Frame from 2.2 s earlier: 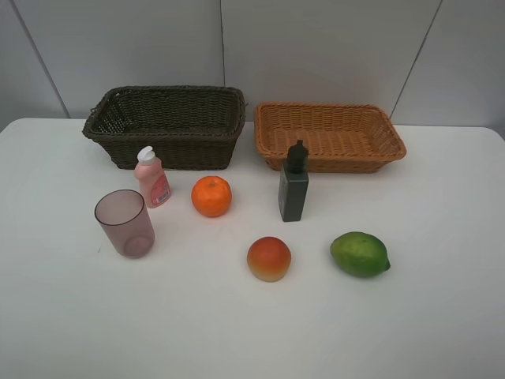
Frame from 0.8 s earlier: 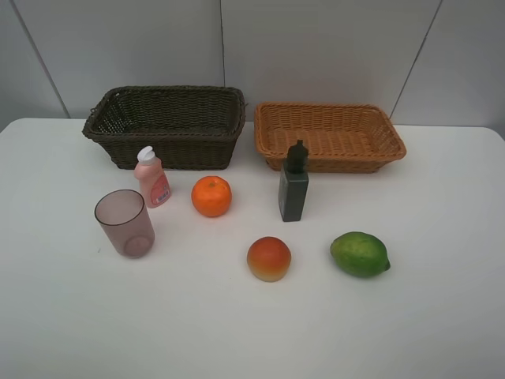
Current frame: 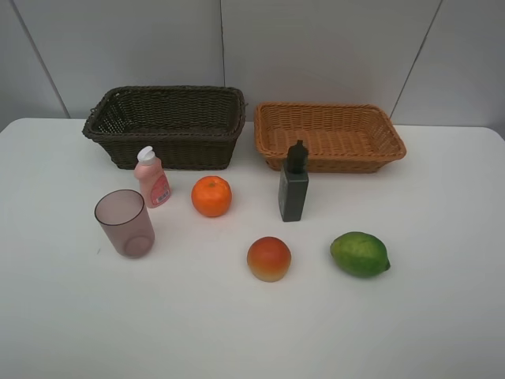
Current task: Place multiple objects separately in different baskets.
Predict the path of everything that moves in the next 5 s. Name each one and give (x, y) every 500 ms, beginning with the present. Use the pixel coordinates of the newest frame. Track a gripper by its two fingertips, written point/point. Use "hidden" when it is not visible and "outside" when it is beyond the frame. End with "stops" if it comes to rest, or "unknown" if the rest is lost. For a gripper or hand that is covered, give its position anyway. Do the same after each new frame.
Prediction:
black robot gripper: outside outside outside (410, 193)/(442, 178) (390, 213)/(415, 196) (366, 237)/(384, 220) (361, 261)/(374, 238) (354, 276)/(368, 251) (349, 283)/(366, 254) stops

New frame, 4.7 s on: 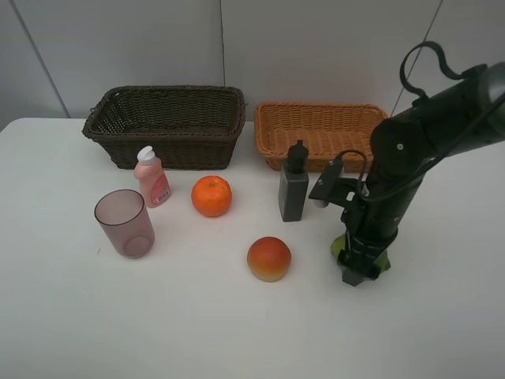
green lime: (360, 254) (362, 258) (362, 258) (368, 233) (389, 197) (397, 148) (388, 95) (371, 103) (353, 111) (336, 119) (313, 127)
black robot gripper: (350, 283)/(365, 255) (354, 281)/(364, 258) (354, 281)/(364, 258) (359, 259)/(371, 236) (375, 221)/(392, 199) (375, 162)/(401, 147) (359, 96)/(397, 95) (351, 105)/(382, 104) (343, 113)/(368, 113) (336, 121)/(353, 123) (341, 124)/(374, 122)

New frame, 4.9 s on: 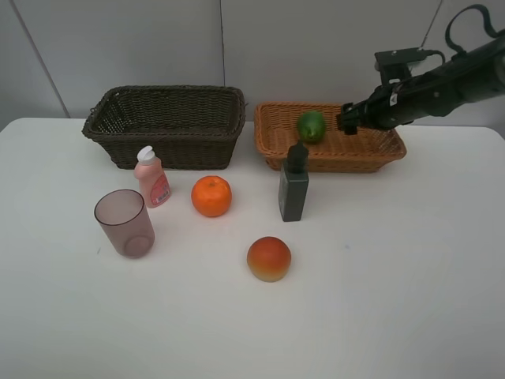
black robot gripper: (340, 126)/(372, 124) (347, 113)/(384, 110) (328, 116)/(376, 110) (303, 131)/(358, 123) (283, 148)/(340, 138) (269, 163)/(326, 151) (267, 174)/(321, 162) (264, 186)/(316, 173) (273, 189)/(308, 180) (280, 188)/(302, 182) (281, 185)/(303, 179)

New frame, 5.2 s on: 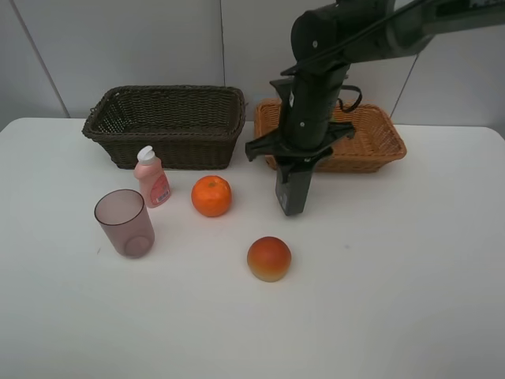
black rectangular bottle: (294, 178) (291, 120) (257, 79) (220, 75) (206, 87) (208, 109) (210, 115) (215, 123) stops
black robot gripper: (282, 182)/(305, 176) (278, 121)/(305, 115) (245, 77)/(271, 72) (207, 74)/(232, 71) (193, 89)/(217, 86) (196, 113)/(219, 108) (195, 115)/(222, 111) (193, 113)/(233, 103) (201, 83)/(243, 66) (217, 75)/(260, 51) (248, 127)/(288, 97)

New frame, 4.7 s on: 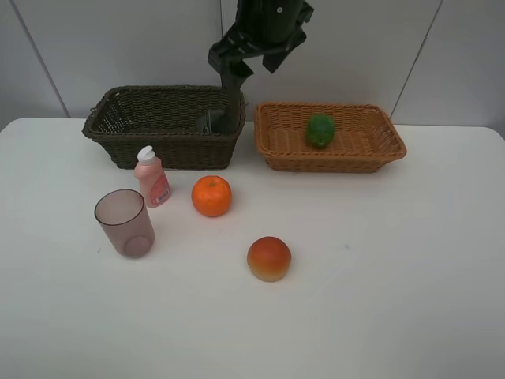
black robot gripper: (230, 95)/(271, 72) (262, 152)/(301, 117) (259, 215)/(288, 183) (260, 255)/(278, 225) (259, 273)/(274, 243) (256, 278)/(273, 249) (255, 281)/(271, 252) (255, 283)/(271, 253) (256, 285)/(271, 255) (256, 287)/(270, 259) (257, 287)/(269, 263)

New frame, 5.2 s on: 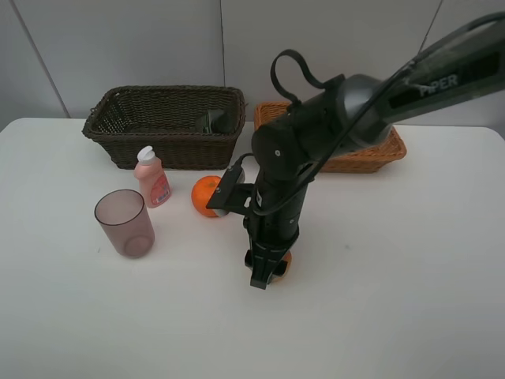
red-yellow peach: (270, 261) (269, 258) (269, 254) (279, 204) (321, 147) (366, 103) (365, 102) (356, 118) (358, 130) (359, 135) (349, 125)
black robot gripper: (257, 287)/(269, 264) (256, 285)/(269, 261) (256, 282)/(268, 258) (265, 226)/(282, 205) (303, 161)/(325, 146) (345, 110)/(369, 103) (343, 104)/(369, 102) (334, 116)/(361, 119) (331, 120)/(361, 121) (334, 115)/(371, 114) (339, 105)/(381, 103)

